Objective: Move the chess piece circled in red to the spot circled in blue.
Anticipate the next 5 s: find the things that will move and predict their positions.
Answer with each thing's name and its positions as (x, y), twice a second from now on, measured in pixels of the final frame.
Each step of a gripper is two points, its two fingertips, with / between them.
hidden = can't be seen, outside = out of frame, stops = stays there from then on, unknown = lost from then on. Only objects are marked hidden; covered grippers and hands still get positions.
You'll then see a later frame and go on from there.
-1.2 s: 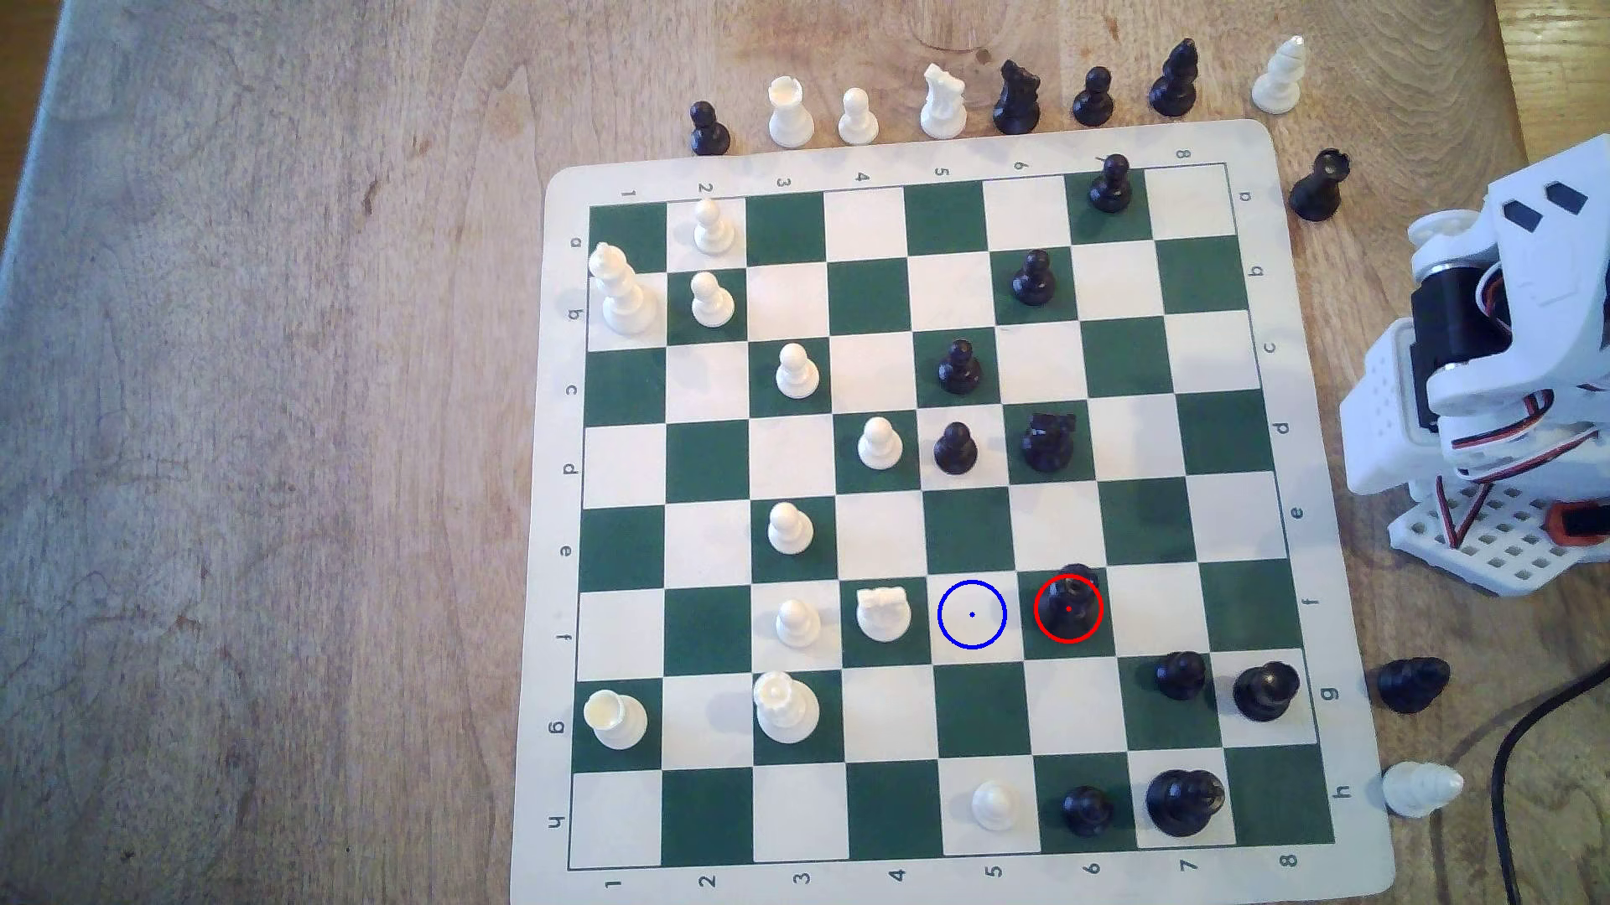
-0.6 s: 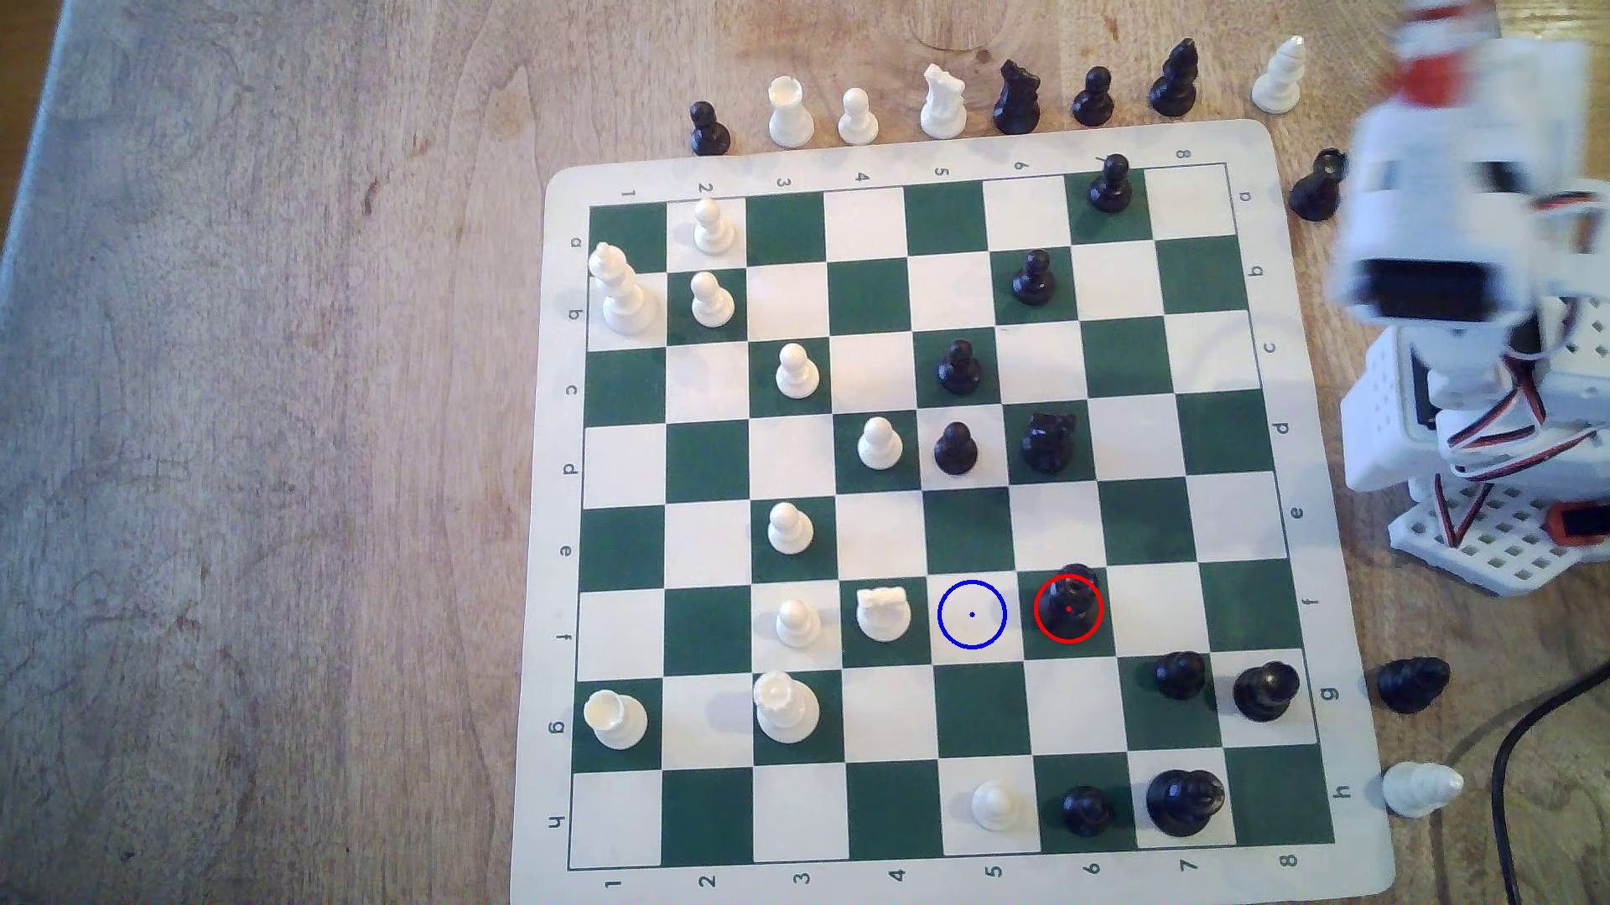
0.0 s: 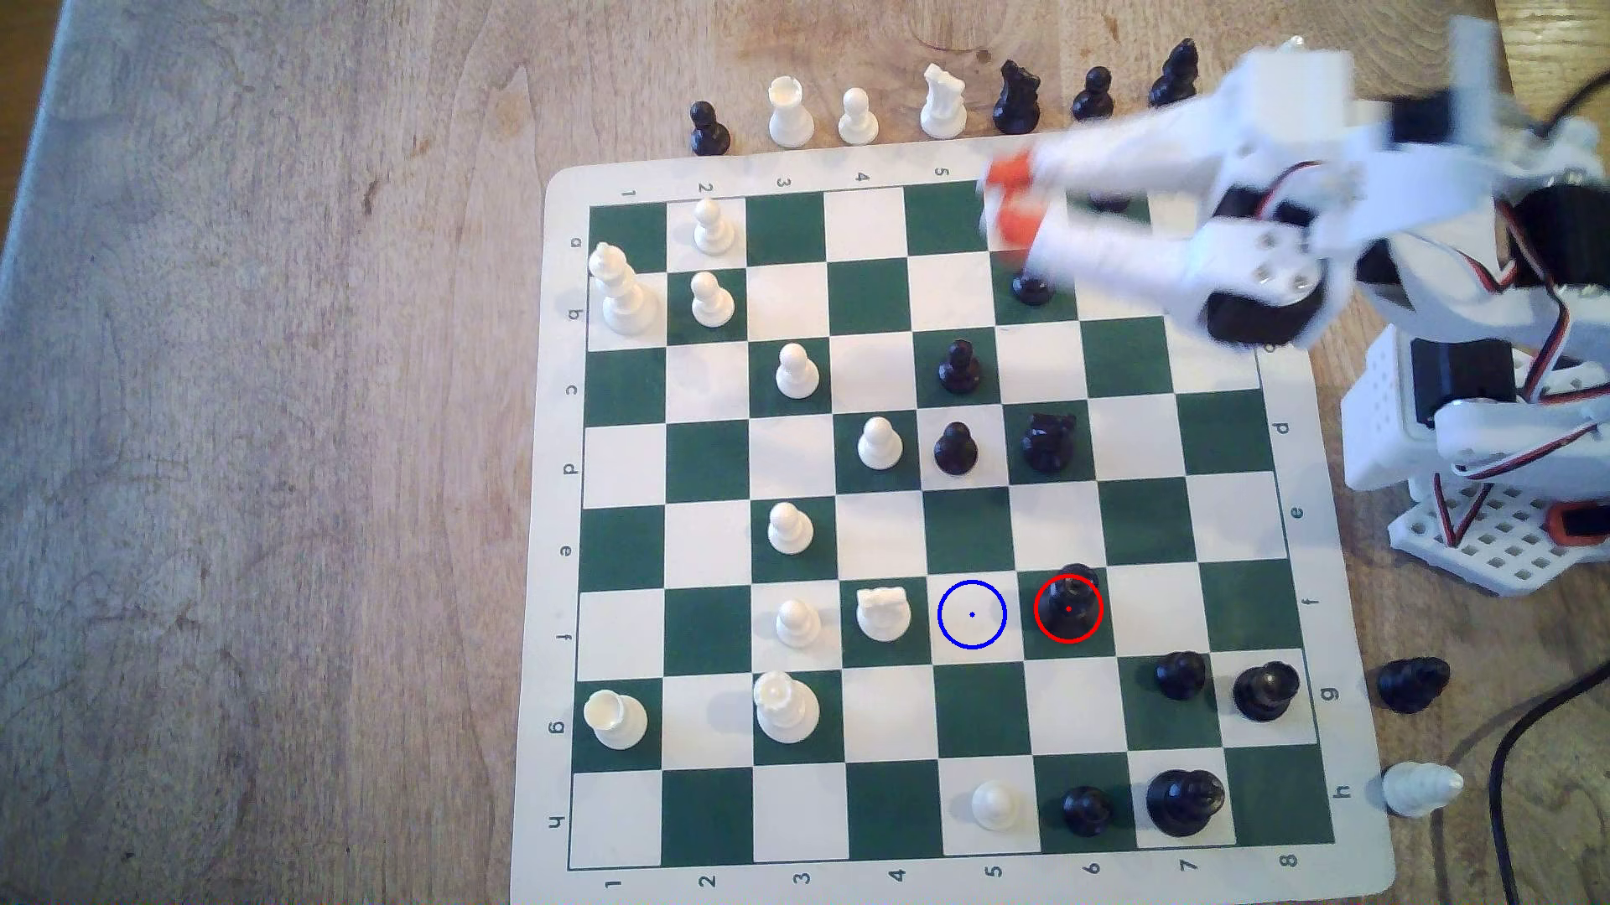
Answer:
black chess rook: (1069, 601) (1069, 601) (1069, 601) (1069, 601) (1069, 601) (1069, 601) (1070, 596) (1055, 584) (987, 607) (969, 613) (969, 608)
gripper: (952, 279)/(953, 264) (1091, 478)/(1074, 413) (1171, 556)/(1145, 505) (1134, 584)/(1112, 542) (1102, 603)/(1082, 562) (1073, 614)/(1052, 573) (1081, 618)/(1072, 601) (1074, 588)/(1066, 571) (986, 628)/(978, 611) stops

